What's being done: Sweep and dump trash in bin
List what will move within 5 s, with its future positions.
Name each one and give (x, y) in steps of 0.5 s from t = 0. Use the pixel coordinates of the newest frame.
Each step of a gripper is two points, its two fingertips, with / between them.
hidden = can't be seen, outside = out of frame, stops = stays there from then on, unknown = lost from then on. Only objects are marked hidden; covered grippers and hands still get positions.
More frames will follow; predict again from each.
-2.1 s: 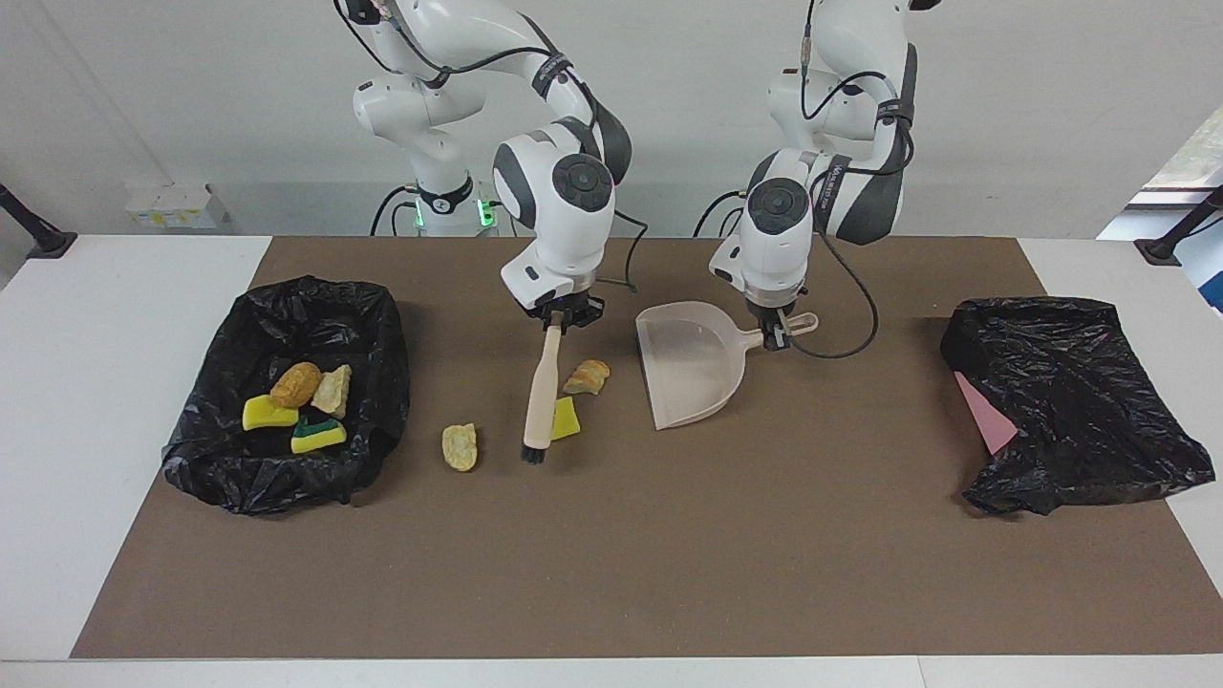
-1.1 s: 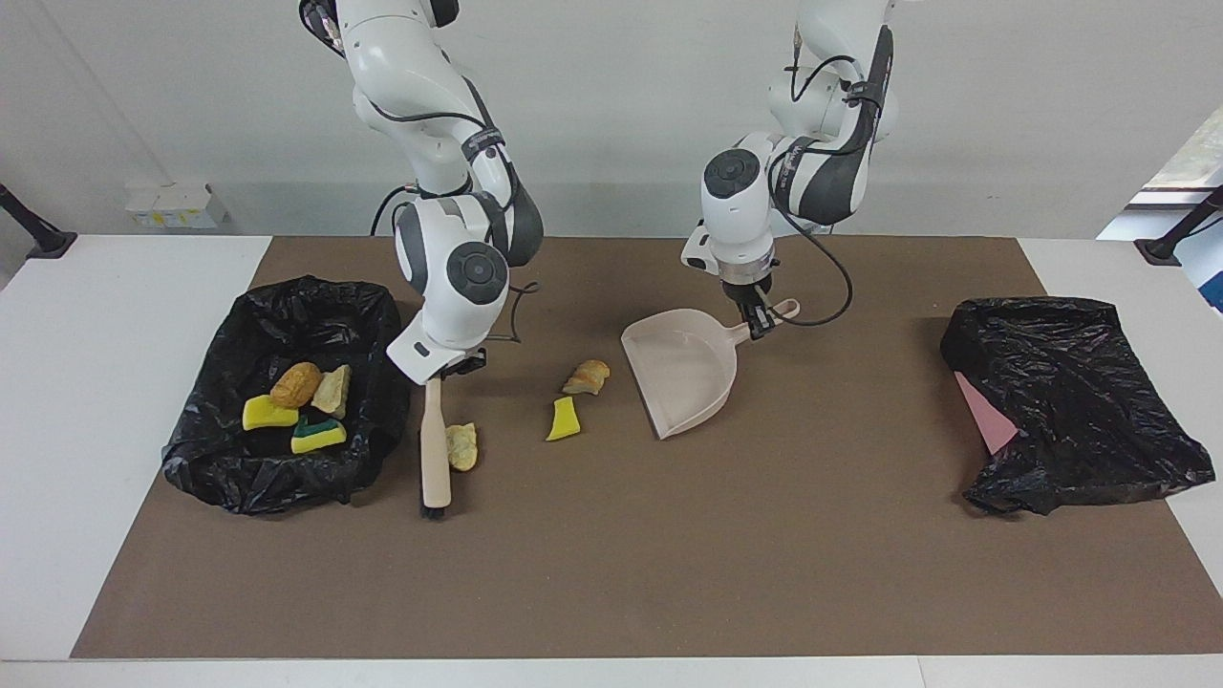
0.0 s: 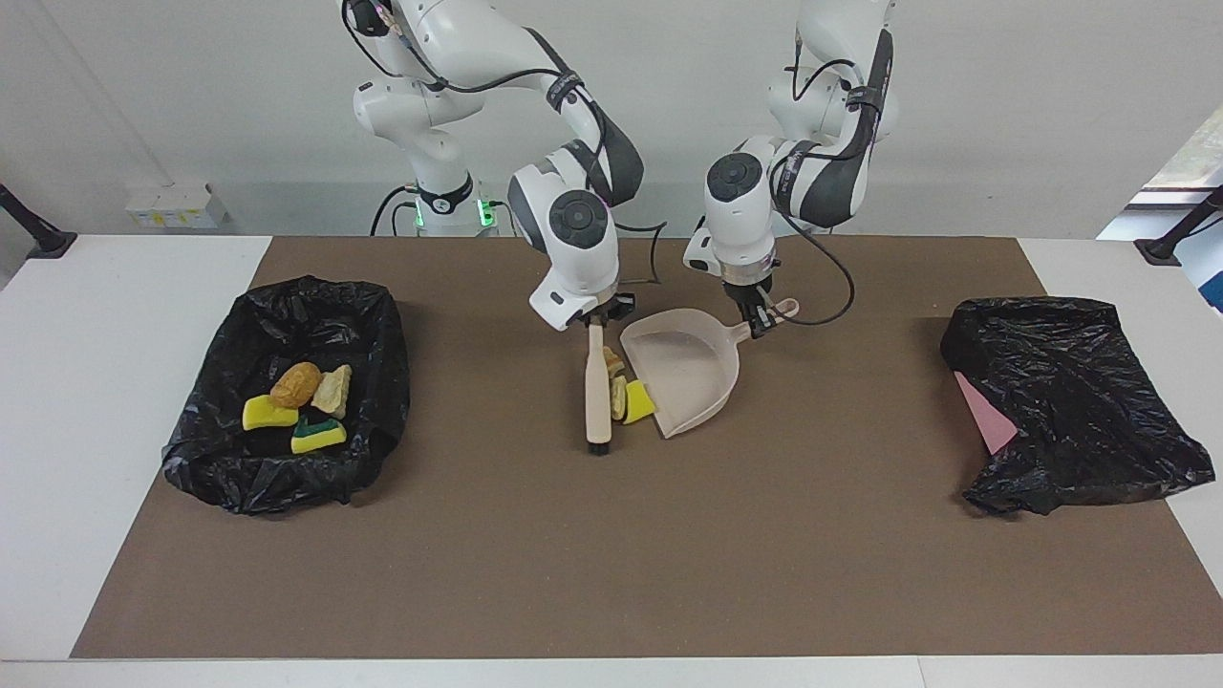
beige hand brush: (596, 384) (651, 352) (646, 327) (589, 336) (591, 334) (608, 316) (619, 294) (611, 259) (624, 247) stops
pale pink dustpan: (684, 365) (684, 365) (684, 365) (688, 365) (684, 360) (689, 362) (709, 365) (780, 373) (864, 352) (966, 325) (1057, 313)
brown croissant: (606, 363) (623, 352) (623, 352) (627, 352) (630, 346) (653, 340) (685, 335) (751, 338) (831, 316) (930, 290) (1011, 280)
yellow and green sponge piece: (638, 401) (661, 386) (659, 384) (659, 379) (654, 372) (666, 372) (689, 372) (759, 379) (844, 358) (950, 331) (1037, 320)
pale bread piece: (617, 398) hidden (709, 386) (703, 384) (700, 379) (704, 381) (723, 384) (796, 395) (882, 379) (987, 351) (1077, 335)
robot's left gripper: (748, 324)/(756, 336) (748, 324)/(756, 336) (750, 327)/(757, 339) (755, 332)/(761, 344) (746, 327)/(751, 339) (743, 325)/(748, 338) (782, 339)/(788, 353) (861, 351)/(868, 366) (950, 334)/(957, 350) (1058, 302)/(1067, 318) (1158, 274)/(1171, 288)
robot's right gripper: (590, 323)/(604, 323) (639, 294)/(653, 293) (630, 264)/(645, 263) (586, 276)/(599, 277) (591, 280)/(605, 280) (622, 261)/(635, 259) (596, 241)/(610, 240) (594, 211)/(608, 211) (616, 202)/(629, 201) (622, 209)/(634, 208) (621, 213)/(634, 212)

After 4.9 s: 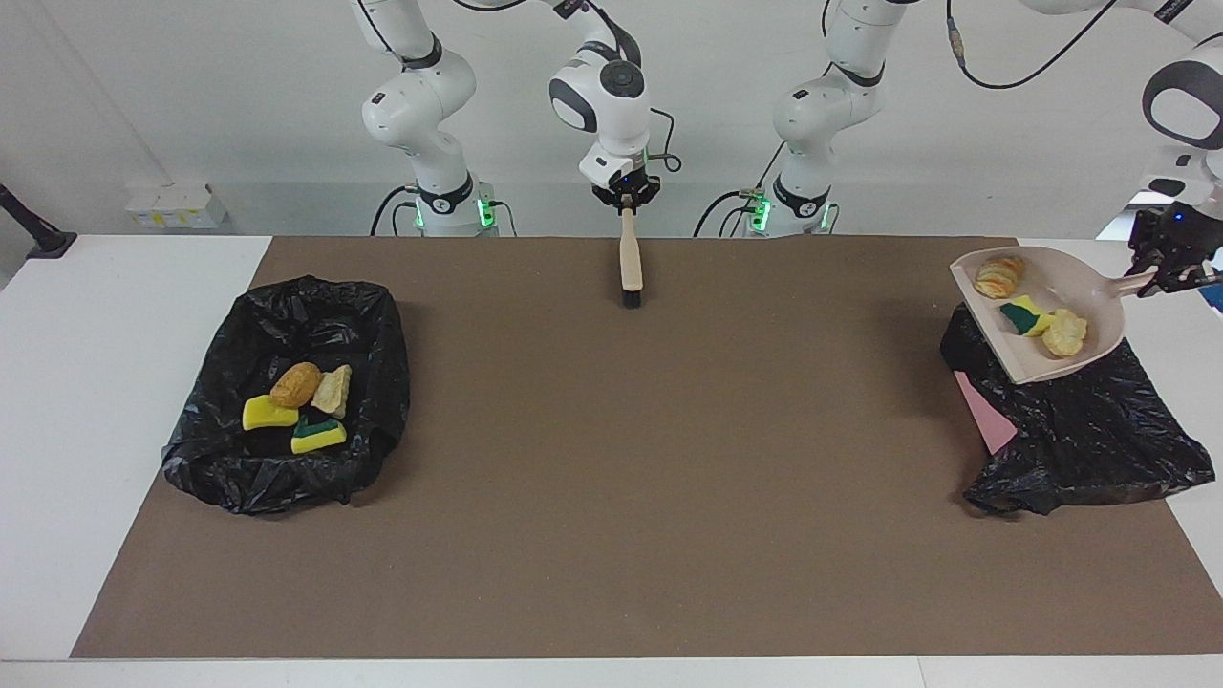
pale pink dustpan: (1042, 310) (1093, 321) (1138, 329) (1165, 309) (1171, 308) (1148, 318) (1072, 334) (959, 362) (868, 384) (772, 379) (680, 394)
brown croissant: (999, 275) (1039, 290) (1062, 309) (1008, 339) (1005, 340) (1005, 340) (1005, 340) hidden (1005, 340) stops
yellow and green sponge piece: (1026, 315) (1061, 330) (1027, 371) (1024, 365) (1024, 365) (1024, 365) (1024, 365) hidden (1024, 365) stops
pale bread piece: (1064, 333) (1105, 342) (1055, 386) (1023, 403) stops
robot's left gripper: (1131, 279)/(1142, 294) (1200, 266)/(1215, 281) outside outside outside outside (1161, 257)/(1178, 272) (1032, 287)/(1049, 300) (908, 299)/(927, 306) (785, 293)/(804, 297) (682, 315)/(699, 318)
robot's right gripper: (622, 213)/(634, 212) (621, 212)/(650, 211) (601, 234)/(647, 236) (522, 230)/(576, 235) (435, 228)/(495, 240) (380, 236)/(443, 247) (368, 240)/(433, 249) (357, 241)/(423, 250) (343, 242)/(409, 252) (333, 244)/(400, 252) (328, 244)/(393, 253)

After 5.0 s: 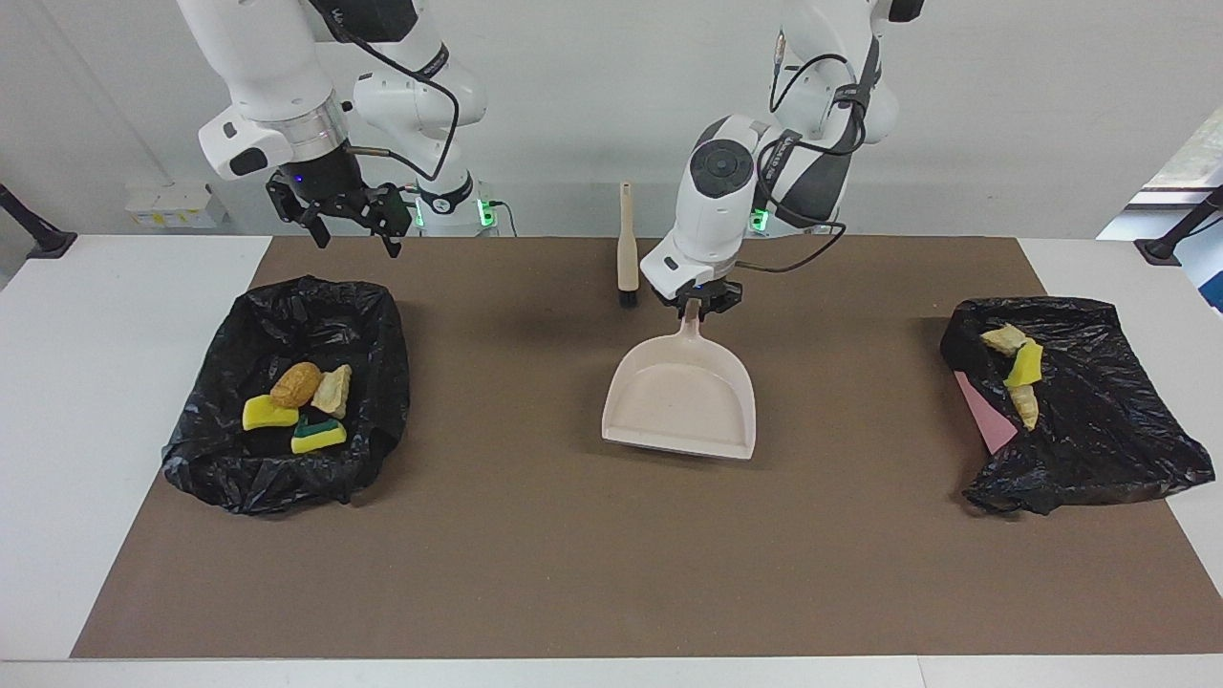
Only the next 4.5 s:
pale pink dustpan: (680, 394) (637, 403) stops
robot's left gripper: (683, 315)/(700, 317) (636, 331)/(652, 333) (628, 330)/(672, 336) (728, 364)/(779, 360) (830, 379)/(884, 379) (914, 364)/(973, 365) (933, 327)/(992, 327) (946, 285)/(1006, 285) (941, 268)/(1002, 268) (942, 256)/(1005, 256)

